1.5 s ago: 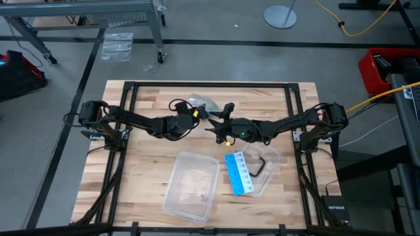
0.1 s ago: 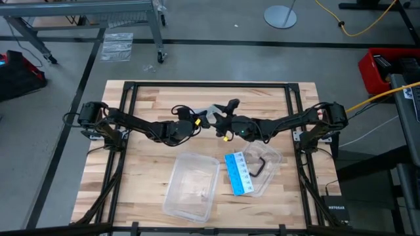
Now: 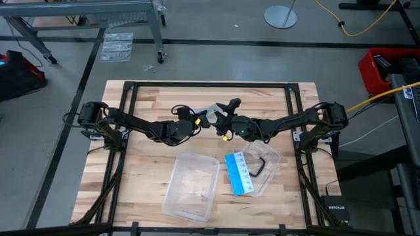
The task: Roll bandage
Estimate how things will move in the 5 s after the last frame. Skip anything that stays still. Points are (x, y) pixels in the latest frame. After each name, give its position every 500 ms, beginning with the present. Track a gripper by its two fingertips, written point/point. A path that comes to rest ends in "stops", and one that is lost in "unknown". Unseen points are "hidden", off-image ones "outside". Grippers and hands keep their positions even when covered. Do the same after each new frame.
robot's left gripper: (207, 111)/(207, 111) (208, 116)/(208, 116) (208, 115)/(208, 115) (207, 111)/(207, 111) (207, 112)/(207, 112) (208, 113)/(208, 113) (209, 116)/(209, 116) (210, 117)/(210, 117) (211, 118)/(211, 118) (209, 122)/(209, 122) (208, 122)/(209, 122)
robot's right gripper: (215, 109)/(217, 103) (217, 105)/(220, 99) (214, 111)/(216, 105) (211, 113)/(213, 106) (212, 116)/(214, 109) (212, 116)/(214, 109) (214, 114)/(215, 111) (214, 119)/(214, 116) (215, 110)/(215, 110) (212, 106)/(212, 106) (215, 101)/(215, 101)

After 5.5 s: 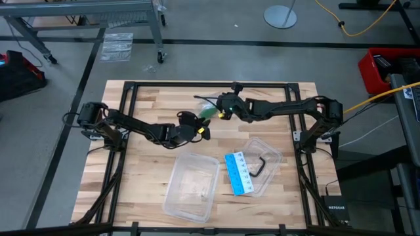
clear plastic bag: (208, 105) (215, 103) (216, 103) (221, 99) (228, 92) (234, 99) (231, 108) (232, 110) stops
robot's left gripper: (206, 118)/(210, 120) (206, 113)/(211, 116) (208, 113)/(212, 117) (209, 113)/(213, 117) (210, 108)/(213, 113) (209, 108)/(213, 113) (206, 114)/(209, 119) (202, 112)/(205, 117) stops
robot's right gripper: (223, 93)/(223, 93) (230, 90)/(230, 90) (233, 89)/(233, 89) (238, 87)/(238, 87) (243, 83)/(243, 83) (248, 98)/(248, 98) (250, 106)/(250, 106) (251, 109)/(251, 109) (249, 110)/(249, 110) stops

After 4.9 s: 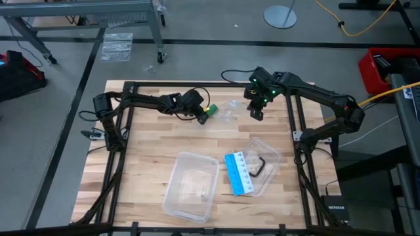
green bandage roll: (210, 111) (212, 113) (213, 115) (215, 117) (217, 121) (218, 122) (218, 118) (215, 112) (212, 105) (211, 102) (211, 102)
clear plastic bag: (229, 111) (229, 111) (229, 111) (229, 111) (230, 112) (230, 112) (231, 112) (230, 104) (227, 93) (223, 88) (218, 88)
robot's left gripper: (202, 110)/(206, 113) (206, 113)/(209, 117) (207, 118)/(210, 122) (208, 126)/(211, 129) (209, 130)/(212, 134) (212, 129)/(214, 132) (214, 127)/(215, 128) (202, 110)/(203, 111) (201, 103)/(202, 104) (211, 109)/(212, 110) (210, 108)/(211, 109)
robot's right gripper: (247, 110)/(247, 110) (247, 110)/(247, 110) (247, 110)/(247, 110) (247, 110)/(247, 110) (247, 110)/(247, 110) (247, 110)/(247, 110) (249, 109)/(249, 109) (253, 105)/(253, 105) (253, 89)/(253, 89) (236, 84)/(236, 84) (229, 87)/(229, 87)

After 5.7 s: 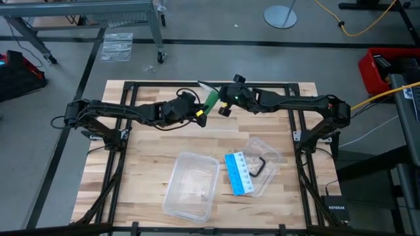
green bandage roll: (210, 102) (208, 102) (208, 102) (206, 101) (208, 100) (210, 100) (212, 99) (212, 97) (217, 98) (224, 112) (225, 129)
clear plastic bag: (210, 88) (208, 86) (206, 91) (206, 96) (208, 97) (210, 97) (212, 97) (211, 96) (215, 97) (223, 111) (225, 127)
robot's left gripper: (206, 106)/(207, 106) (203, 107)/(204, 108) (205, 107)/(206, 107) (202, 106)/(203, 106) (204, 104)/(206, 104) (207, 103)/(208, 103) (206, 104)/(211, 106) (208, 105)/(212, 106) (206, 104)/(210, 106) (208, 109)/(211, 117) (209, 114)/(211, 123)
robot's right gripper: (220, 91)/(220, 91) (218, 94)/(218, 94) (217, 100)/(217, 100) (212, 109)/(212, 109) (205, 119)/(206, 119) (204, 118)/(204, 118) (203, 117)/(203, 117) (209, 113)/(209, 113) (223, 101)/(223, 101) (231, 112)/(231, 112) (236, 128)/(236, 128)

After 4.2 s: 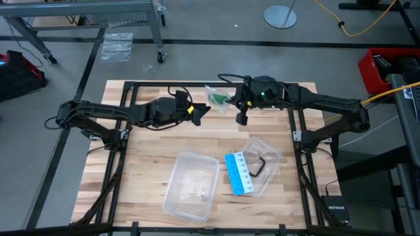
green bandage roll: (220, 99) (225, 120) (225, 132) (224, 132) (224, 132) (224, 132) (224, 129) (222, 123) (213, 132) stops
clear plastic bag: (218, 98) (225, 118) (226, 131) (225, 131) (225, 132) (225, 130) (224, 127) (222, 123) (219, 131) stops
robot's left gripper: (206, 105)/(210, 108) (208, 113)/(211, 122) (209, 114)/(211, 123) (214, 118)/(215, 127) (216, 123)/(216, 124) (216, 123)/(216, 123) (214, 128)/(214, 128) (212, 127)/(212, 127) (210, 127)/(210, 127) stops
robot's right gripper: (226, 101)/(226, 101) (235, 121)/(235, 121) (236, 129)/(236, 129) (235, 131)/(235, 131) (234, 131)/(234, 131) (233, 131)/(233, 130) (230, 126)/(229, 121) (229, 122)/(228, 116) (228, 118)/(227, 112) (224, 123)/(224, 117) (221, 124)/(220, 119)

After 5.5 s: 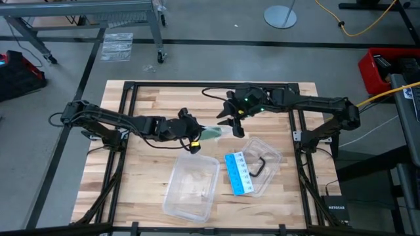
robot's right gripper: (218, 125)/(217, 119) (214, 126)/(214, 120) (210, 127)/(209, 121) (210, 135)/(208, 129) (204, 133)/(204, 126) (205, 132)/(205, 126) (205, 130)/(205, 128) (209, 131)/(209, 130) stops

